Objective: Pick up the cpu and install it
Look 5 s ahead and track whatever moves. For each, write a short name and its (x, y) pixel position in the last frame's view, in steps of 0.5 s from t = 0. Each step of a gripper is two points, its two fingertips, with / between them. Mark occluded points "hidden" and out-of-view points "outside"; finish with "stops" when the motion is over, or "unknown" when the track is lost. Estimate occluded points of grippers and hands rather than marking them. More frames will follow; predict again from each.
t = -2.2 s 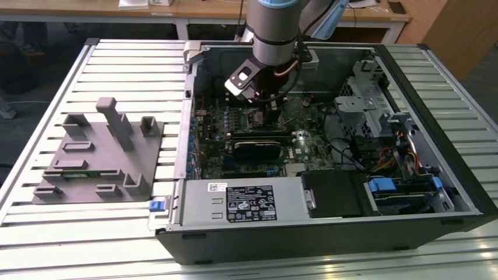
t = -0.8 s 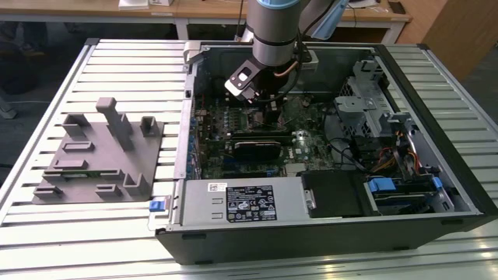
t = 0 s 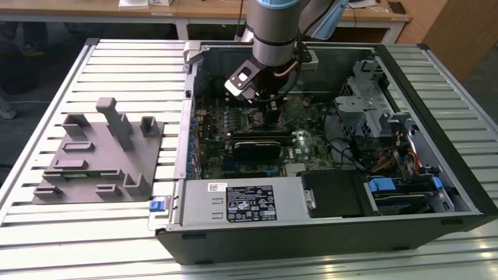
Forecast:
gripper: (266, 129)/(263, 113) (266, 129)/(263, 113) (266, 129)/(263, 113) (266, 128)/(263, 113) (266, 128)/(263, 112) (266, 128)/(263, 112) (267, 127)/(263, 111) (266, 125)/(264, 113) (266, 121)/(265, 115) stops

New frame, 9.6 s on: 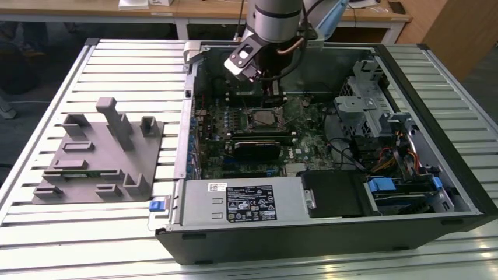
gripper: (267, 109)/(267, 109) (267, 109)/(267, 108) (267, 108)/(267, 108) (267, 108)/(267, 108) (267, 107)/(267, 107) (267, 107)/(267, 106) (267, 106)/(267, 106) (267, 107)/(267, 107) (271, 107)/(271, 107) (276, 107)/(276, 107) (277, 106)/(277, 106)

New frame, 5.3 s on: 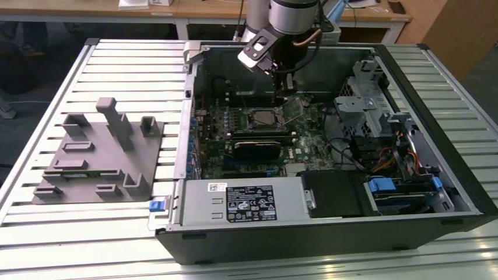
gripper: (278, 105)/(278, 105) (279, 105)/(279, 105) (282, 105)/(282, 105) (283, 105)/(283, 105) (284, 105)/(284, 105) (286, 105)/(286, 105) (286, 105)/(286, 105) (287, 104)/(287, 104) (290, 104)/(290, 104) stops

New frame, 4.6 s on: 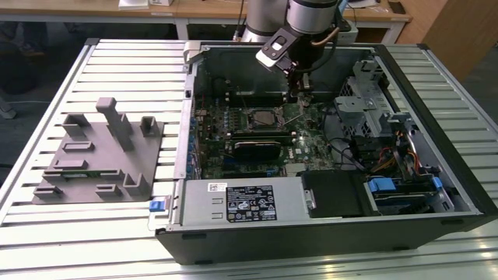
gripper: (291, 104)/(291, 104) (292, 104)/(292, 104) (294, 104)/(294, 104) (296, 104)/(296, 104) (298, 104)/(298, 104) (299, 104)/(299, 104) (302, 104)/(302, 104) (304, 104)/(304, 104) (306, 104)/(306, 104) stops

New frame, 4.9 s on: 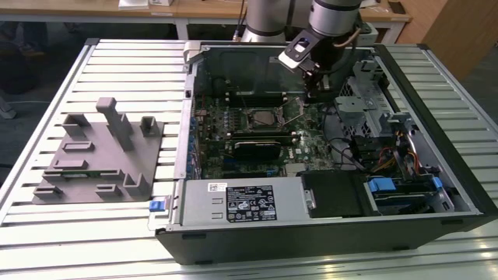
gripper: (308, 105)/(308, 104) (309, 105)/(309, 105) (310, 106)/(310, 105) (310, 108)/(310, 107) (309, 109)/(309, 109) (308, 110)/(308, 109) (306, 109)/(306, 109) (305, 109)/(305, 109) (302, 109)/(302, 109) (299, 109)/(299, 109) (297, 109)/(297, 109)

